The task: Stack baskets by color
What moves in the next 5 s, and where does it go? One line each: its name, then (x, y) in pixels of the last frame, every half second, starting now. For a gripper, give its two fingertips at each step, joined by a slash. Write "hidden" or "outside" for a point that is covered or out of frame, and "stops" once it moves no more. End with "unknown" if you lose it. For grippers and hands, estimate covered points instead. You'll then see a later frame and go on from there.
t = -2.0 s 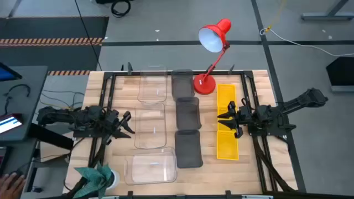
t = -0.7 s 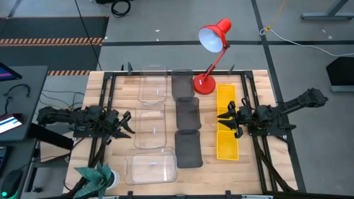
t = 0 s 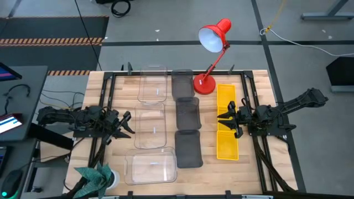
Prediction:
robot's right gripper: (218, 121)/(217, 116) (221, 117)/(220, 112) (222, 108)/(222, 104) (222, 116)/(221, 111) (207, 124)/(206, 120) (194, 147)/(193, 142) (189, 165)/(188, 158) (189, 172)/(188, 165) (189, 170)/(189, 163) (191, 166)/(191, 165) (194, 166)/(194, 166)

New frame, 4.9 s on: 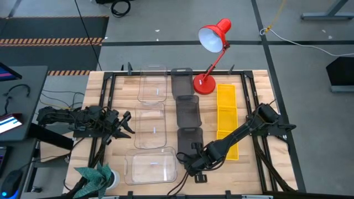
gray plastic basket: (190, 146) (191, 130) (191, 115) (190, 106) (189, 110) (189, 116) (188, 119) stops
gray plastic basket: (189, 112) (188, 112) (188, 112) (188, 112) (188, 114) (188, 117) (188, 119) stops
robot's right gripper: (193, 166)/(193, 166) (196, 153)/(196, 153) (195, 135)/(195, 135) (192, 124)/(192, 124) (190, 127)/(190, 127) (188, 136)/(188, 135) (188, 137)/(188, 132) (183, 110)/(184, 105) (179, 95)/(180, 91) (179, 100)/(180, 94) (181, 100)/(181, 94)

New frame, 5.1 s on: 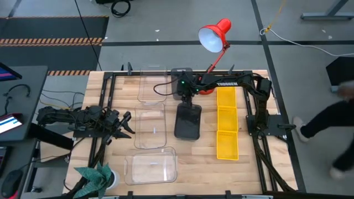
gray plastic basket: (182, 84) (182, 84) (183, 84) (185, 83) (186, 86) (188, 94) (190, 104) (189, 115) (188, 120) stops
robot's right gripper: (181, 100)/(182, 94) (184, 100)/(185, 96) (186, 98)/(186, 97) (186, 97)/(186, 97) (186, 100)/(186, 100) (190, 111)/(190, 111) (191, 124)/(191, 124) (190, 135)/(190, 134) (190, 139)/(190, 139) (190, 141)/(190, 138) (199, 135)/(199, 133)

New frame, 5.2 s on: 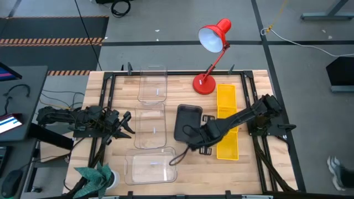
yellow plastic basket: (227, 145) (227, 145) (227, 145) (227, 145) (227, 145) (228, 146) (229, 146) (230, 146) (231, 131) (231, 120) (231, 118)
robot's right gripper: (204, 136)/(204, 133) (210, 149)/(210, 146) (219, 151)/(219, 150) (228, 156)/(229, 152) (228, 161)/(229, 155) (227, 160)/(228, 155) (229, 160)/(229, 160) (231, 160)/(231, 160) (231, 146)/(231, 146) (231, 134)/(231, 134) (231, 129)/(231, 129)

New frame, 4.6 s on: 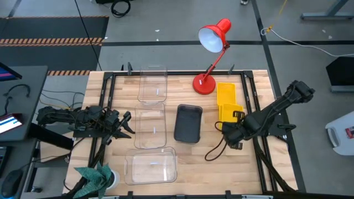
yellow plastic basket: (226, 95) (226, 95) (226, 95) (226, 95) (226, 95) (226, 95) (226, 95) (226, 95) (228, 97) (230, 101) (232, 105)
robot's right gripper: (231, 132)/(231, 131) (230, 131)/(230, 130) (228, 135)/(228, 133) (226, 123)/(226, 120) (229, 108)/(230, 105) (232, 103)/(233, 101) (229, 106)/(231, 102) (227, 107)/(229, 103) (227, 108)/(227, 106) (231, 104)/(231, 104) (231, 115)/(231, 115)

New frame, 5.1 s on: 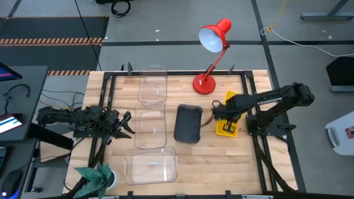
yellow plastic basket: (232, 106) (230, 114) (227, 123) stops
robot's left gripper: (134, 134)/(131, 138) (134, 134)/(131, 138) (134, 134)/(131, 138) (134, 134)/(131, 138) (134, 134)/(131, 138) (137, 119)/(135, 123) (137, 117)/(135, 120) (144, 136)/(142, 139) (146, 147)/(146, 150) (144, 163)/(144, 167) (149, 179)/(150, 184)
robot's right gripper: (231, 118)/(231, 118) (228, 134)/(228, 133) (227, 137)/(228, 135) (221, 129)/(222, 126) (211, 123)/(212, 120) (214, 125)/(215, 122) (215, 125)/(215, 122) (214, 120)/(215, 117) stops

